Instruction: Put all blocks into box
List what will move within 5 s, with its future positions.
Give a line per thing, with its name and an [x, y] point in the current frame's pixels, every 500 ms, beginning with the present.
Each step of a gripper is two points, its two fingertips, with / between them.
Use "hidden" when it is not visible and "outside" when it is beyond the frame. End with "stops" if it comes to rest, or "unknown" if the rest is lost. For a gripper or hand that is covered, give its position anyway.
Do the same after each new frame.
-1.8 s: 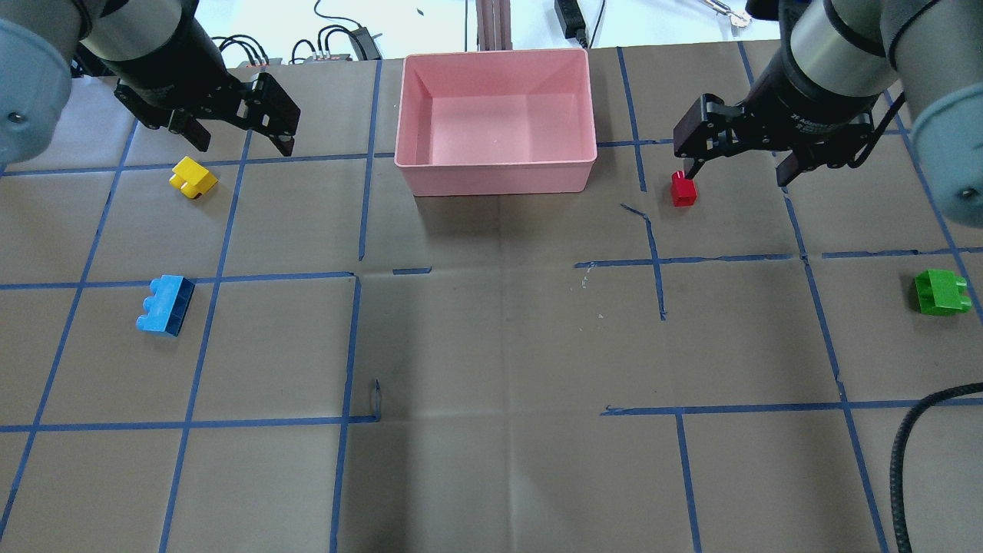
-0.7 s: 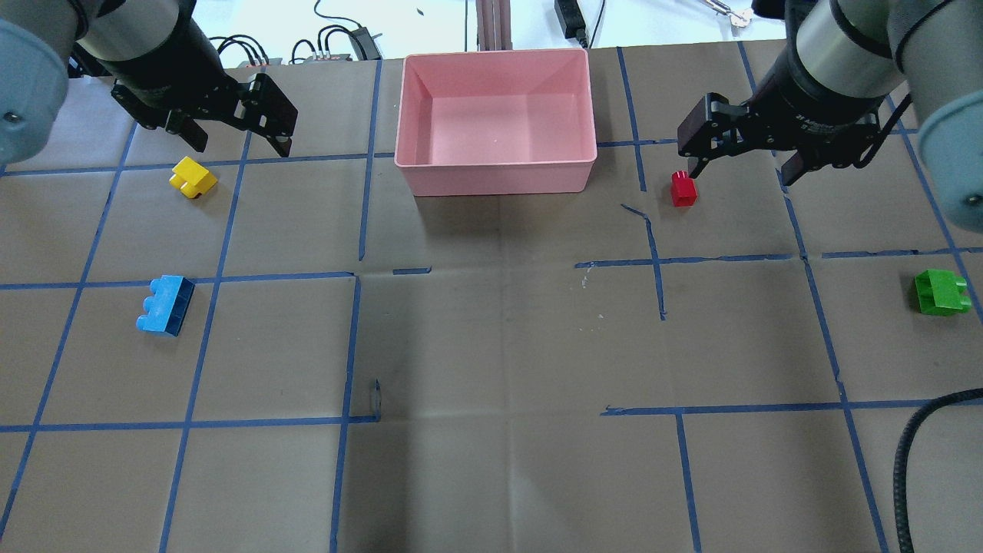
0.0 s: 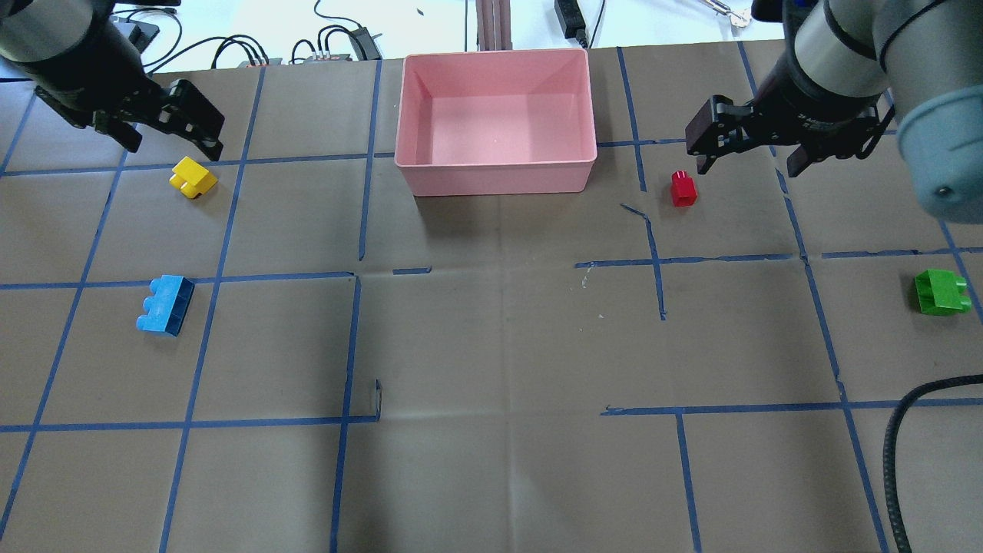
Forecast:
blue block: [166, 306] [166, 306] [166, 306] [166, 306] [166, 306] [166, 306] [166, 306] [166, 306] [165, 305] [164, 303] [136, 267]
robot's left gripper: [126, 154]/[199, 162] [19, 231]/[80, 246] outside/[34, 288] [47, 267]/[98, 274] [99, 259]/[148, 265] [134, 284]/[181, 291] [145, 298]/[190, 305] [147, 299]/[192, 306] [150, 299]/[192, 307] [156, 296]/[185, 301] [131, 266]/[162, 273]
robot's right gripper: [714, 163]/[797, 167] [826, 143]/[911, 145] [954, 167]/outside [939, 211]/outside [915, 248]/[979, 253] [935, 276]/outside [922, 284]/[979, 288] [920, 288]/[974, 292] [922, 290]/[967, 294] [929, 292]/[969, 295] [981, 262]/outside

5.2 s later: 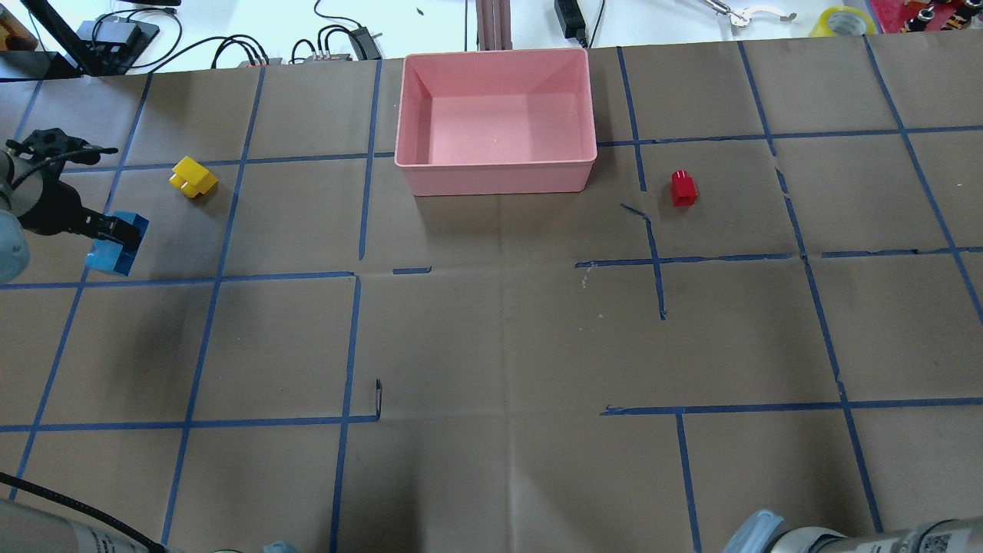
blue block: [117, 243] [117, 151] [265, 91] [402, 80] [457, 95] [453, 127] [447, 141] stops
green block: hidden hidden [981, 111] [972, 80] [932, 42] [860, 23] [777, 24] [694, 33] [611, 43] [567, 53] [536, 66]
robot's left gripper: [110, 237]/[142, 244] [116, 136]/[152, 141] [253, 79]/[291, 76] [397, 69]/[433, 63] [441, 98]/[475, 92] [400, 73]/[454, 64] [270, 41]/[328, 36] [146, 85]/[202, 84] [80, 104]/[136, 100] [60, 87]/[119, 78] [76, 106]/[123, 72]
robot's right gripper: outside outside [981, 117]/outside [967, 63]/outside [896, 23]/[944, 38] [815, 8]/[860, 23] [732, 15]/[776, 29] [665, 32]/[706, 42] [597, 38]/[634, 48] [533, 46]/[567, 55] [524, 57]/[558, 65]

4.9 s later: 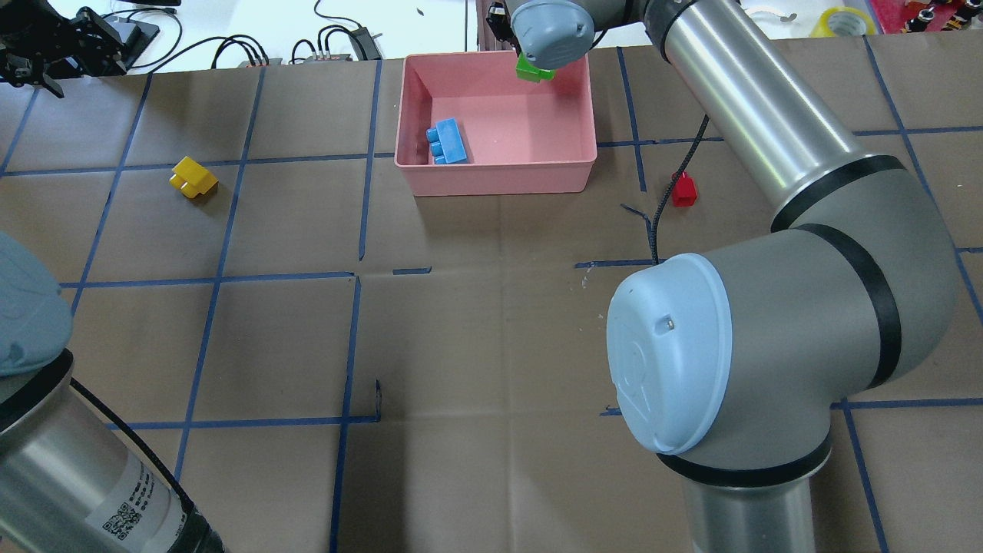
green block: [536, 61] [537, 79] [537, 96] [538, 108] stops
yellow block: [192, 178] [192, 178] [192, 178] [192, 178] [192, 178] [192, 178] [192, 178] [193, 178] [193, 174] [180, 159] [148, 129]
robot's left gripper: [69, 100]/[121, 70] [107, 130]/[148, 94] [151, 166]/[185, 129] [172, 194]/[203, 158] [169, 199]/[200, 163] [168, 196]/[198, 160] [174, 198]/[203, 163] [186, 194]/[208, 166] [190, 190]/[208, 165] [171, 169]/[191, 143] [143, 150]/[166, 120]
robot's right gripper: [524, 57]/[558, 65] [517, 48]/[565, 60] [523, 29]/[578, 42] [557, 22]/[614, 32] [592, 34]/[655, 44] [682, 80]/[748, 91] [725, 150]/[789, 156] [694, 194]/[753, 192] [684, 189]/[739, 185] [675, 182]/[727, 178] [662, 184]/[714, 181]

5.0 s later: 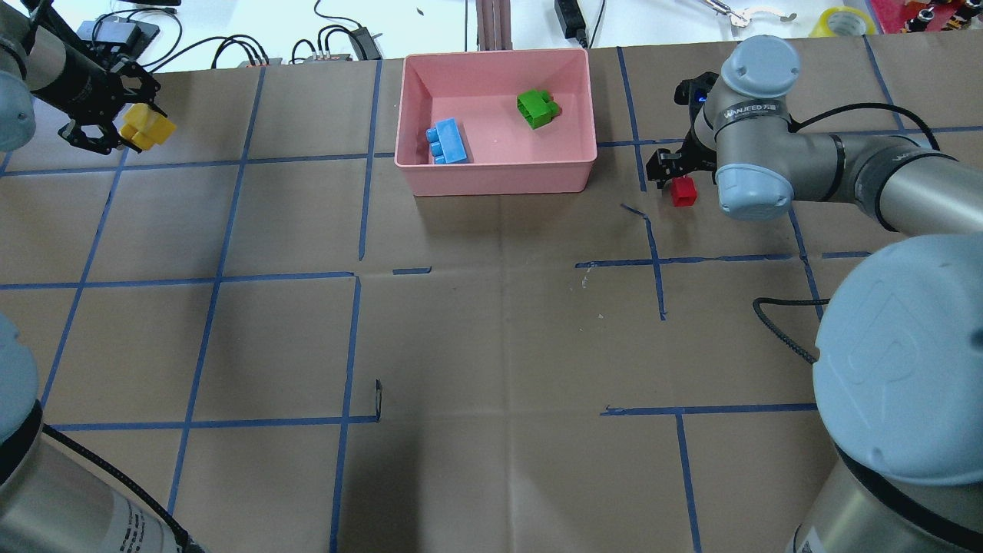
yellow block: [146, 128] [201, 88] [321, 77] [406, 84] [448, 96] [467, 112] [486, 128] stops
red block: [682, 189] [682, 189] [683, 190] [688, 186] [681, 154] [668, 107] [655, 60] [592, 49] [537, 48] [509, 72] [541, 125]
robot's left gripper: [143, 148]/[166, 118] [193, 110]/[222, 83] [309, 92]/[343, 73] [399, 87]/[434, 76] [431, 105]/[464, 96] [416, 94]/[466, 78] [328, 54]/[383, 34] [203, 69]/[264, 48] [154, 133]/[220, 119] [169, 163]/[235, 150] [211, 184]/[283, 169]
robot's right gripper: [662, 185]/[713, 181] [661, 192]/[709, 188] [668, 197]/[700, 195] [675, 202]/[694, 201] [687, 167]/[707, 165] [685, 117]/[708, 116] [642, 69]/[665, 71] [561, 45]/[582, 48] [520, 56]/[540, 58] [498, 82]/[518, 83] [485, 86]/[527, 88]

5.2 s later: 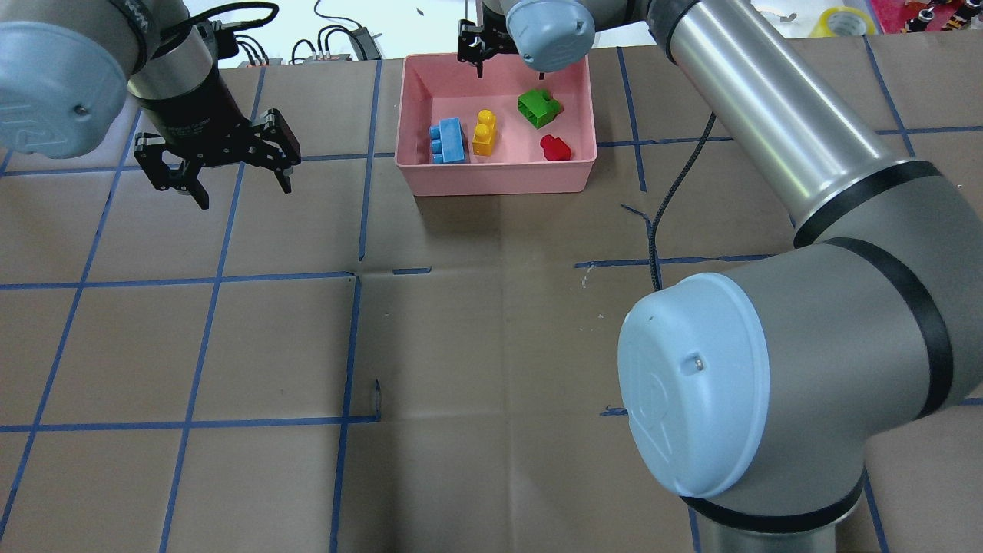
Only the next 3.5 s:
robot's left gripper: [212, 202]/[285, 188] [205, 197]/[282, 192] [189, 201]/[272, 196] [230, 217]/[307, 220] [223, 206]/[296, 215] [201, 190]/[275, 196] [201, 182]/[275, 187] [207, 183]/[281, 186]
robot's right gripper: [487, 74]/[542, 76] [561, 56]/[624, 59] [671, 104]/[742, 108] [721, 101]/[801, 105] [707, 131]/[791, 134] [659, 159]/[741, 158] [653, 168]/[735, 166] [648, 169]/[730, 167]

